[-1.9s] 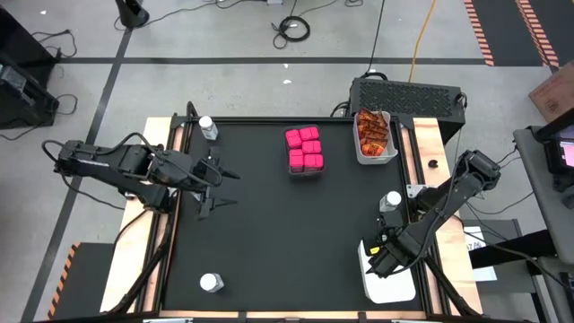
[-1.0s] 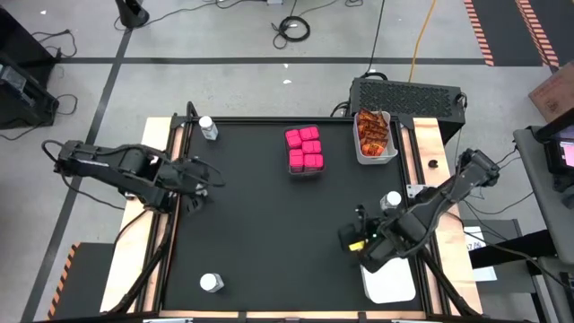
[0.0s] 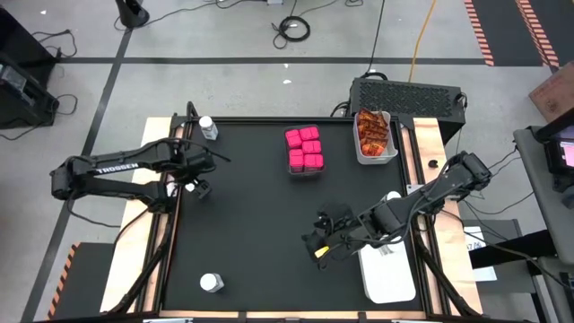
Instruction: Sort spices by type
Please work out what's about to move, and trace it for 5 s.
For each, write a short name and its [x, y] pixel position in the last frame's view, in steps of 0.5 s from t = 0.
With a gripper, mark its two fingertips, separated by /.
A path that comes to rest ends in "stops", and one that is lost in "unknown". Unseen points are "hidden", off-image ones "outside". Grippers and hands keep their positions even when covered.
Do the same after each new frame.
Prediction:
spice bottle with white cap: [197, 190] [197, 190] [197, 190] [205, 193] [231, 204] [257, 219] [276, 234] [284, 241] stops
left gripper: [199, 199]/[211, 188] [201, 200]/[213, 191] [202, 202]/[213, 194] [205, 203]/[215, 195] [226, 213]/[238, 202] [251, 229]/[263, 216] [271, 244]/[282, 231] [277, 247]/[290, 233] [274, 243]/[290, 228] [262, 229]/[279, 214] [222, 197]/[236, 181]
right gripper: [316, 257]/[302, 237] [316, 257]/[302, 236] [315, 256]/[302, 234] [313, 252]/[301, 231] [313, 252]/[301, 232] [319, 260]/[307, 241] [329, 271]/[317, 252] [332, 275]/[320, 256] [330, 274]/[317, 256] [322, 272]/[311, 253] [297, 264]/[290, 242]

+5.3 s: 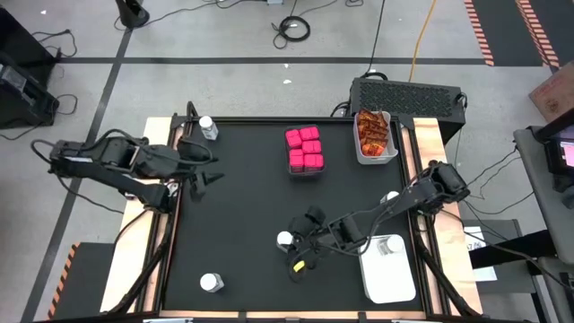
spice bottle with white cap: [284, 241] [284, 241] [284, 242] [285, 242] [296, 245] [344, 264] [374, 254] [374, 252] stops
right gripper: [288, 258]/[283, 235] [286, 254]/[282, 233] [284, 252]/[281, 235] [283, 250]/[281, 236] [294, 254]/[291, 240] [345, 272]/[337, 260] [373, 263]/[366, 252] [373, 262]/[366, 250] [372, 261]/[365, 249] [370, 253]/[363, 239] [364, 236]/[359, 216]

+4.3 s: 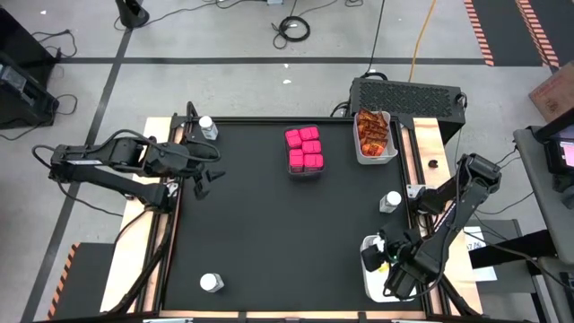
spice bottle with white cap: [390, 202] hidden hidden [390, 202] [390, 202] [389, 202] [378, 203] [368, 204] stops
right gripper: [372, 260]/[365, 248] [366, 243]/[361, 225] [361, 225]/[357, 203] [375, 216]/[375, 194] [379, 211]/[381, 190] [378, 211]/[380, 191] [372, 212]/[373, 192] [366, 212]/[367, 194] [364, 213]/[365, 194] [358, 215]/[359, 194] [357, 216]/[357, 194]

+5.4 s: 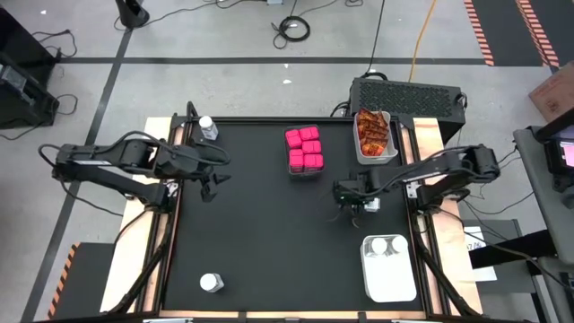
spice bottle with white cap: [367, 205] [367, 205] [342, 198] [318, 192] [302, 200] [299, 203] stops
right gripper: [357, 216]/[357, 195] [357, 214]/[356, 198] [334, 209]/[339, 196] [311, 203]/[322, 193] [296, 208]/[309, 202] [293, 210]/[306, 204] [293, 213]/[307, 205] [297, 221]/[304, 203] [311, 221]/[300, 202] [316, 217]/[298, 201] [317, 218]/[297, 202]

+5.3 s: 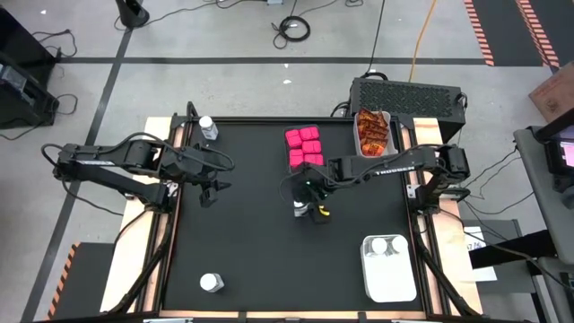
spice bottle with white cap: [300, 206] [300, 206] [300, 206] [300, 206] [301, 205] [303, 203] [322, 230] hidden [378, 276] [378, 276] [353, 244]
right gripper: [317, 219]/[297, 203] [314, 220]/[296, 204] [311, 219]/[296, 204] [308, 218]/[297, 204] [306, 216]/[298, 202] [306, 213]/[298, 200] [324, 235]/[314, 226] [358, 274]/[348, 263] [379, 283]/[368, 272] [380, 284]/[370, 273] [353, 253]/[345, 242]

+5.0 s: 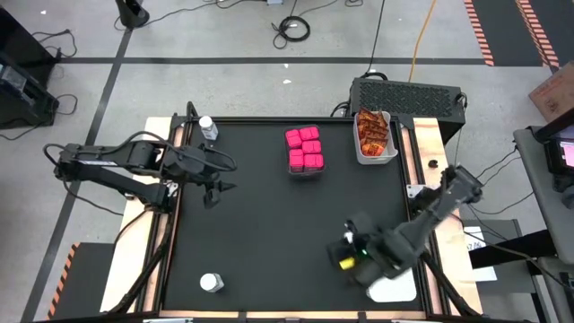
spice bottle with white cap: [352, 242] hidden hidden hidden [322, 213] stops
left gripper: [221, 200]/[237, 186] [223, 202]/[239, 188] [222, 203]/[238, 189] [222, 203]/[238, 189] [222, 203]/[238, 189] [222, 203]/[238, 189] [222, 203]/[238, 189] [222, 203]/[238, 189] [223, 206]/[238, 192] [226, 211]/[240, 197] [229, 213]/[245, 199]
right gripper: [352, 251]/[343, 240] [321, 225]/[319, 212] [319, 222]/[319, 207] [318, 222]/[317, 204] [316, 219]/[311, 199] [319, 218]/[309, 200] [323, 218]/[307, 202] [332, 224]/[313, 208] stops

